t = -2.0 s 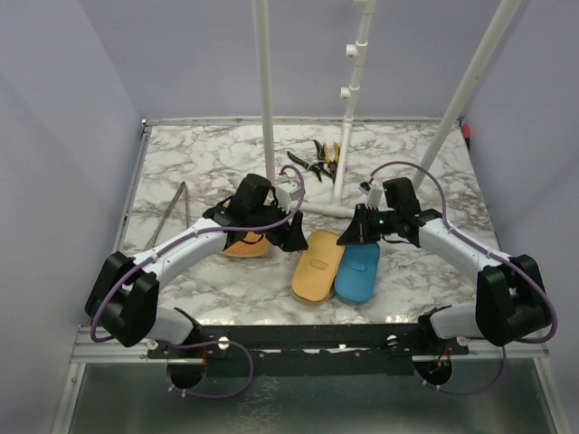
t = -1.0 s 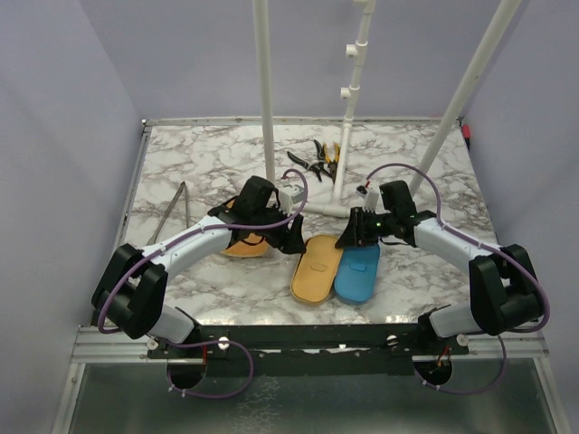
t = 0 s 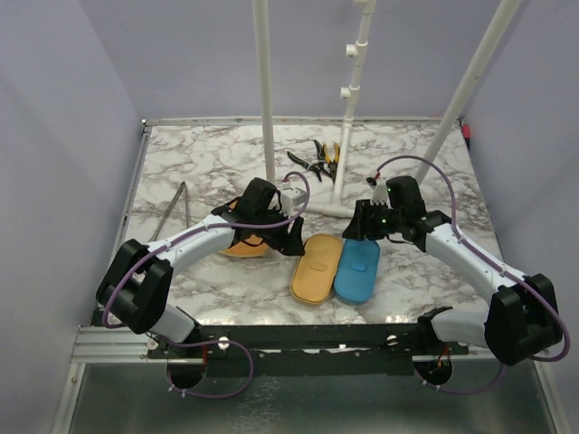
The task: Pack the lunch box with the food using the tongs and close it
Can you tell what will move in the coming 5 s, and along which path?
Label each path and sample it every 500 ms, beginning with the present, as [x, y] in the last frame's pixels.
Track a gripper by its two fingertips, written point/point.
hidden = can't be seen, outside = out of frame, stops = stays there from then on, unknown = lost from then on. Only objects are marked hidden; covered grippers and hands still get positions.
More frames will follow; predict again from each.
robot's right gripper: [342, 236]/[352, 234] [338, 243]/[345, 242] [340, 245]/[341, 245] [339, 244]/[339, 244] [337, 247]/[337, 247] [338, 246]/[338, 246] [341, 242]/[341, 242] [340, 242]/[340, 242] [338, 242]/[342, 242] [338, 243]/[348, 243] [326, 263]/[333, 264]

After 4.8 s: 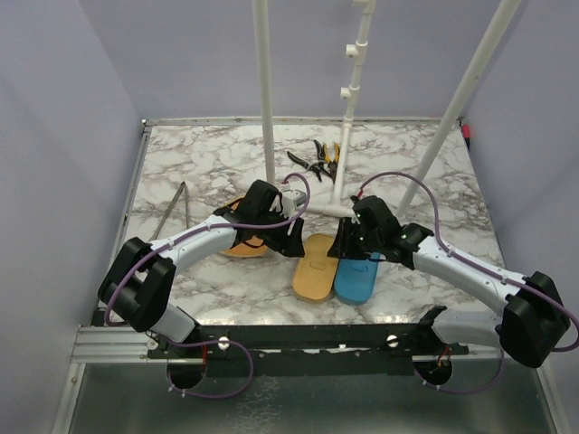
robot's left gripper: [293, 247]/[305, 254] [293, 248]/[305, 255] [293, 249]/[305, 255] [293, 251]/[304, 257] [293, 254]/[303, 259] [292, 256]/[302, 262] [297, 260]/[307, 265] [295, 262]/[306, 265] [300, 253]/[316, 258] [292, 268]/[309, 271] [288, 284]/[305, 287]
robot's right gripper: [328, 254]/[337, 255] [328, 265]/[336, 266] [330, 268]/[336, 269] [331, 267]/[335, 268] [332, 267]/[333, 267] [331, 267]/[332, 267] [332, 267]/[332, 267] [332, 266]/[333, 266] [330, 259]/[338, 259] [330, 235]/[343, 236] [323, 239]/[335, 239]

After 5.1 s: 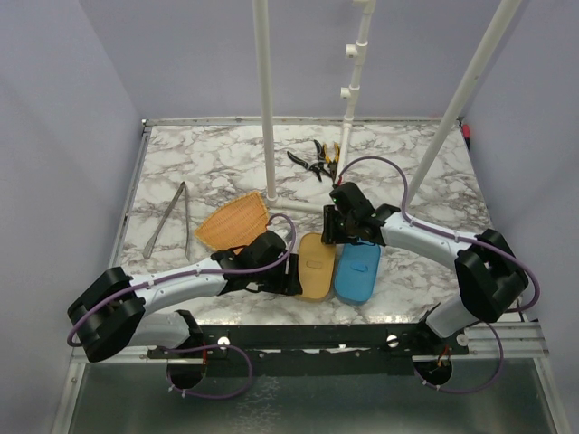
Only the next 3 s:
robot's left gripper: [285, 289]/[302, 292] [292, 290]/[307, 293] [292, 289]/[306, 293] [298, 281]/[312, 286] [287, 245]/[309, 250] [215, 196]/[237, 191] [164, 173]/[192, 166]
robot's right gripper: [322, 240]/[334, 239] [321, 242]/[332, 241] [322, 242]/[332, 242] [329, 241]/[343, 241] [338, 214]/[360, 216] [385, 208]/[408, 214] [420, 186]/[445, 193]

